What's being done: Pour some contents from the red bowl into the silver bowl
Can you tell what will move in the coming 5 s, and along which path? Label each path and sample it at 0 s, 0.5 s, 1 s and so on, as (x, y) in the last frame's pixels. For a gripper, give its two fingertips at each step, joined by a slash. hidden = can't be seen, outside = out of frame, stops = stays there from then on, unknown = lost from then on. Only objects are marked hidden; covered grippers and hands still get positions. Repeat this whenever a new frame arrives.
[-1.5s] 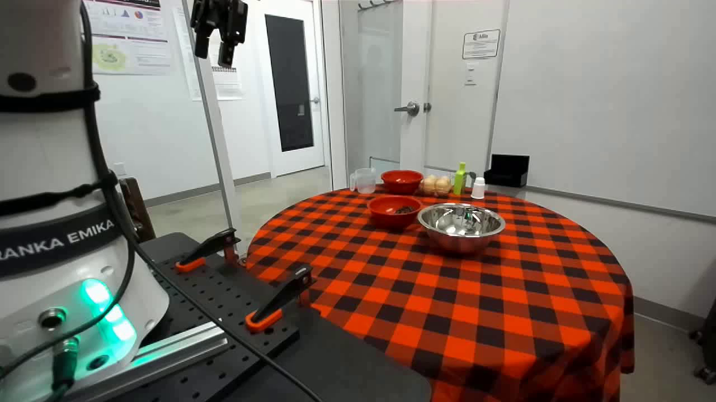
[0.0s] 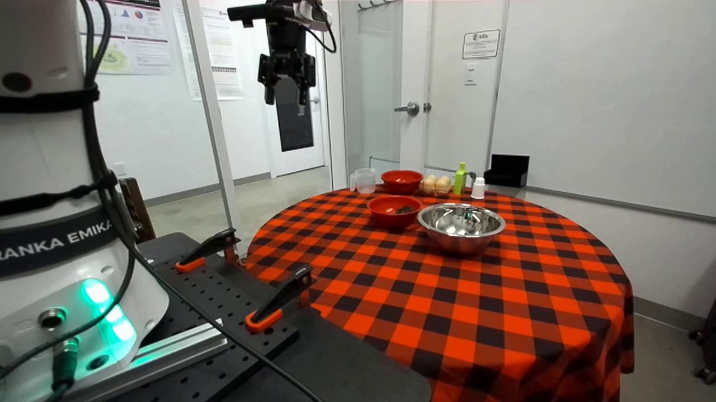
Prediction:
red bowl with dark contents: (394, 212) (394, 212) (394, 212) (394, 212) (394, 212) (393, 212) (394, 211) (401, 206) (420, 190) (414, 162) (422, 163)
gripper: (301, 108)/(273, 105) (342, 132)/(315, 131) (371, 155)/(345, 158) (388, 175)/(363, 177) (392, 195)/(368, 196) (383, 205)/(362, 205) (374, 212)/(366, 212) (381, 203)/(379, 203) (398, 190)/(396, 190) (394, 160)/(392, 160) (406, 153)/(405, 153)

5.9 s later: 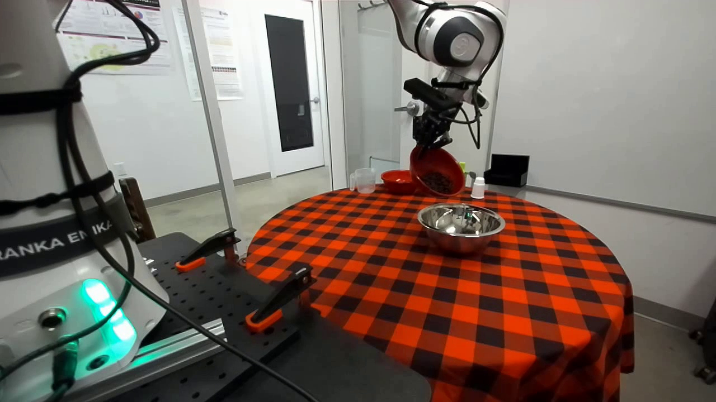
red bowl with dark contents: (437, 171) (434, 168) (433, 161) (441, 146) (444, 139) (442, 140) (440, 146) (443, 153) (435, 156) (423, 161) (404, 170)
gripper: (418, 161)/(416, 160) (416, 152)/(415, 150) (417, 142)/(416, 141) (427, 125)/(426, 123) (427, 120)/(426, 118) (425, 121)/(424, 120) (419, 131)/(417, 129) (428, 144)/(427, 142) (413, 150)/(411, 149) (400, 156)/(398, 156) (379, 169)/(377, 169)

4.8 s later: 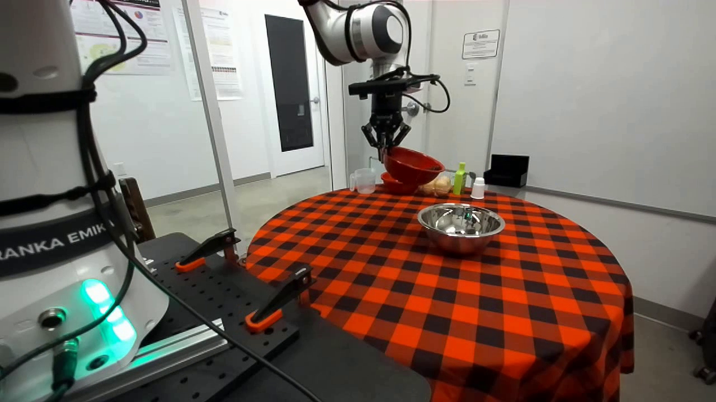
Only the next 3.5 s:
red bowl with dark contents: (412, 166) (397, 179) (382, 193) (383, 204) (387, 211) stops
gripper: (387, 164)/(385, 164) (372, 179)/(371, 179) (360, 195)/(358, 196) (356, 210)/(354, 211) (366, 215)/(365, 216) (373, 209)/(359, 215) (375, 173)/(348, 177) (359, 133)/(330, 126)

